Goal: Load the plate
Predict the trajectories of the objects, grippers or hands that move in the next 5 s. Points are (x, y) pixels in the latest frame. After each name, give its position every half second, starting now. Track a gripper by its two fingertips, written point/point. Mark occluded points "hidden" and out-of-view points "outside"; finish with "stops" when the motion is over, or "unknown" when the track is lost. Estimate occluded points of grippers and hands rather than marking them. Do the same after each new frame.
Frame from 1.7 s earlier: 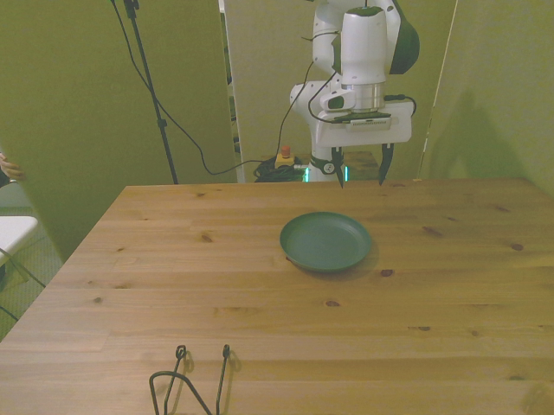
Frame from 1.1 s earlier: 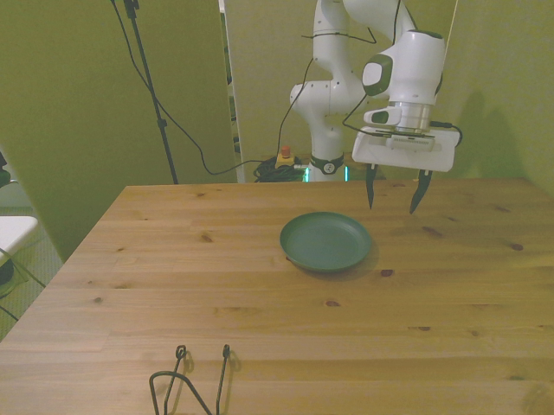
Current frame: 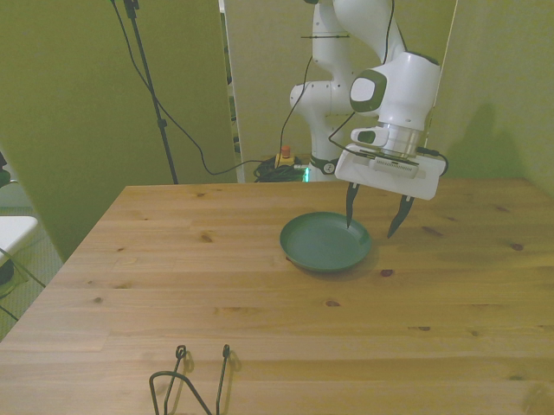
green plate: (325, 242) (325, 242) (325, 242) (326, 241) (326, 240) (339, 239) (359, 234) (379, 222) (374, 224) (333, 250) (287, 262)
robot gripper: (348, 228)/(388, 239) (350, 234)/(383, 242) (352, 239)/(378, 246) (358, 243)/(373, 247) (367, 246)/(370, 247) (382, 241)/(384, 242) (401, 227)/(404, 228) (422, 204)/(424, 205) (419, 197)/(422, 199) (381, 215)/(385, 218) (335, 223)/(340, 226)

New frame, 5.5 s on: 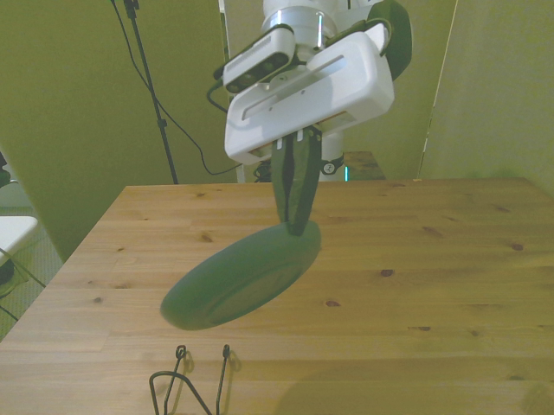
green plate: (241, 275) (160, 259) (135, 277) (130, 277) (132, 273) (135, 281) (142, 300) (156, 323) (164, 343) (161, 352) (159, 356)
robot gripper: (289, 231)/(295, 234) (201, 207)/(206, 211) (173, 225)/(177, 229) (168, 227)/(171, 231) (169, 224)/(172, 228) (170, 234)/(173, 238) (177, 257)/(180, 260) (194, 283)/(197, 287) (202, 306)/(205, 310) (197, 318)/(200, 322) (192, 320)/(197, 321)

